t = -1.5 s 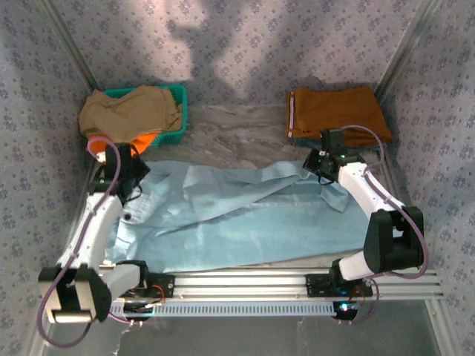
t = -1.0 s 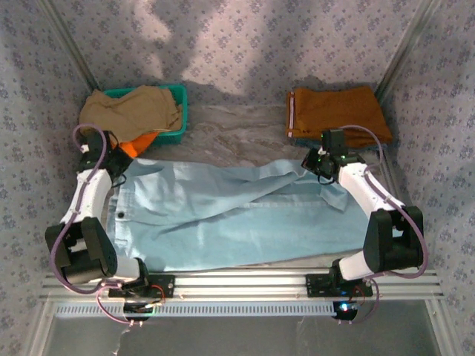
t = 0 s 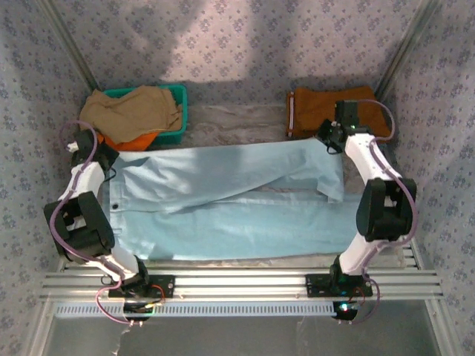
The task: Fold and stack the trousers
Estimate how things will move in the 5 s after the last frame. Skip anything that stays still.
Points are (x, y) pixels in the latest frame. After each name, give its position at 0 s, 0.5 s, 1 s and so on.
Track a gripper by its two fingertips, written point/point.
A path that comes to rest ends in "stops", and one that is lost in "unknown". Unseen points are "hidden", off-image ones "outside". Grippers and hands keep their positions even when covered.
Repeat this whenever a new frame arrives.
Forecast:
light blue trousers: (232, 202) (232, 201) (232, 201) (223, 202) (213, 206) (213, 206) (205, 212) stops
robot's left gripper: (106, 158)/(106, 157) (100, 165)/(115, 143) (157, 217)/(176, 200) (134, 217)/(147, 195) (125, 218)/(136, 194) (128, 215)/(139, 192) stops
robot's right gripper: (323, 136)/(323, 136) (316, 130)/(325, 136) (283, 197)/(283, 197) (271, 208)/(272, 208) (322, 162)/(337, 171) (321, 176)/(321, 177) (219, 189)/(230, 184) (244, 174)/(254, 173) (234, 203)/(244, 203) (230, 203)/(242, 203) (233, 202)/(234, 202)

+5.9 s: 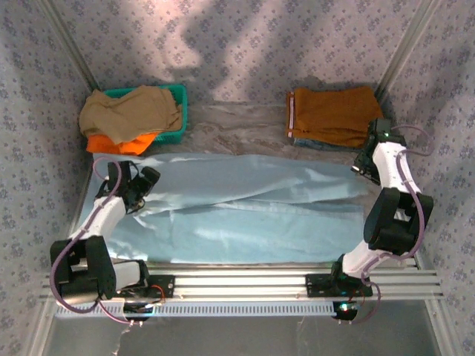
robot's left gripper: (141, 198)/(155, 177) (162, 187)/(178, 170) (165, 175)/(180, 157) (150, 175)/(164, 157) (174, 174)/(193, 160) (191, 151)/(208, 137) (194, 141)/(210, 129) (194, 138)/(212, 127) (187, 190)/(207, 179) (183, 182)/(201, 168) (176, 180)/(194, 166)
robot's right gripper: (360, 173)/(373, 180) (312, 170)/(325, 175) (307, 184)/(321, 190) (309, 170)/(324, 175) (258, 179)/(273, 180) (256, 185)/(270, 186) (259, 187)/(273, 188) (269, 190)/(283, 191) (298, 195)/(312, 199) (313, 184)/(326, 191) (314, 217)/(327, 227)

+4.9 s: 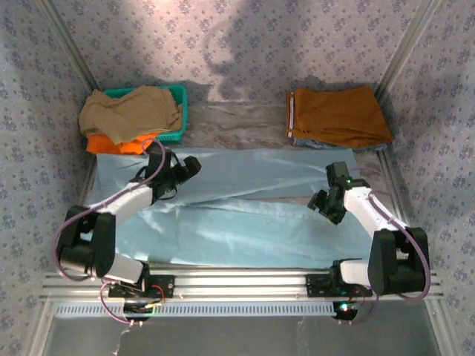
light blue trousers: (227, 209) (228, 205) (230, 198) (230, 194) stops
robot's left gripper: (178, 179)/(196, 165) (169, 199)/(188, 185) (172, 185)/(189, 171) (132, 197)/(147, 175) (112, 251)/(115, 228) (111, 248)/(114, 231) (106, 229)/(110, 208) (108, 236)/(112, 214) (104, 238)/(110, 215) (109, 231)/(109, 230) (110, 221)/(110, 221)
robot's right gripper: (313, 208)/(327, 217) (320, 207)/(331, 217) (324, 197)/(334, 208) (320, 181)/(331, 191) (294, 192)/(307, 199) (294, 193)/(306, 200) (294, 192)/(306, 200) (295, 192)/(307, 199) (293, 191)/(306, 198) (308, 191)/(320, 201) (340, 221)/(348, 238)

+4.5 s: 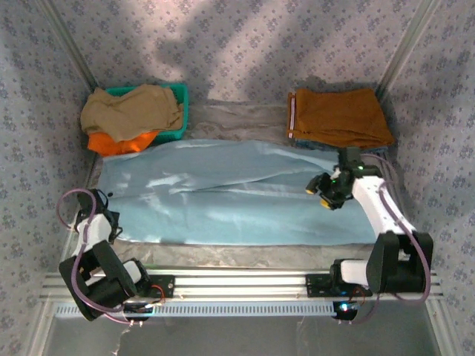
light blue trousers: (230, 194) (231, 194) (232, 194) (236, 194) (243, 195) (243, 193) (230, 186) (217, 179) stops
robot's left gripper: (109, 230)/(109, 230) (110, 221)/(110, 221) (109, 214)/(109, 214) (104, 200)/(104, 200) (78, 174)/(78, 174) (80, 199)/(80, 199) (82, 181)/(82, 181) (90, 156)/(90, 156) (92, 168)/(103, 147) (128, 219)/(141, 197) (125, 221)/(125, 221)
robot's right gripper: (309, 191)/(321, 201) (340, 221)/(348, 239) (329, 239)/(334, 251) (340, 220)/(340, 220) (358, 186)/(358, 186) (353, 209)/(353, 209) (339, 178)/(339, 178) (320, 143)/(320, 143) (315, 143)/(328, 148) (297, 175)/(309, 181) (302, 187)/(313, 195)

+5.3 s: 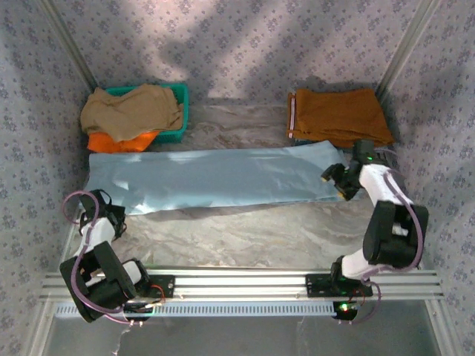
light blue trousers: (217, 178) (216, 178) (218, 181) (221, 185) (223, 189) stops
robot's left gripper: (119, 219)/(119, 219) (122, 220)/(127, 202) (123, 208)/(123, 208) (122, 205)/(122, 205) (119, 210)/(123, 190) (121, 203)/(127, 184) (122, 201)/(128, 182) (124, 200)/(129, 181) (127, 198)/(133, 179) stops
robot's right gripper: (325, 180)/(338, 192) (338, 190)/(348, 205) (346, 192)/(346, 192) (358, 198)/(358, 199) (351, 188)/(364, 202) (339, 173)/(349, 179) (329, 171)/(329, 171) (254, 198)/(271, 197) (285, 185)/(301, 184) (299, 185)/(299, 185) (294, 178)/(303, 180)

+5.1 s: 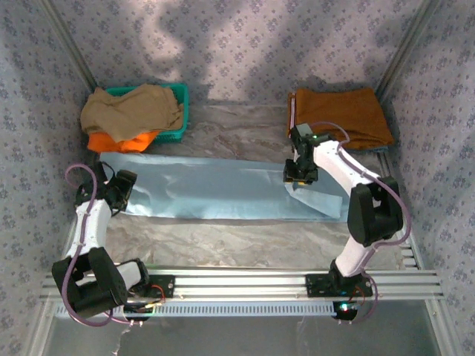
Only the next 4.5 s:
robot's left gripper: (127, 198)/(133, 179) (127, 198)/(133, 179) (131, 191)/(137, 173) (138, 186)/(146, 168) (143, 183)/(151, 166) stops
robot's right gripper: (289, 181)/(299, 182) (299, 183)/(299, 183) (355, 163)/(355, 163) (356, 165)/(376, 179) (351, 199)/(354, 225) (356, 199)/(355, 208) (357, 174)/(357, 175) (356, 163)/(356, 163) (294, 172)/(295, 172) (265, 202)/(265, 202)

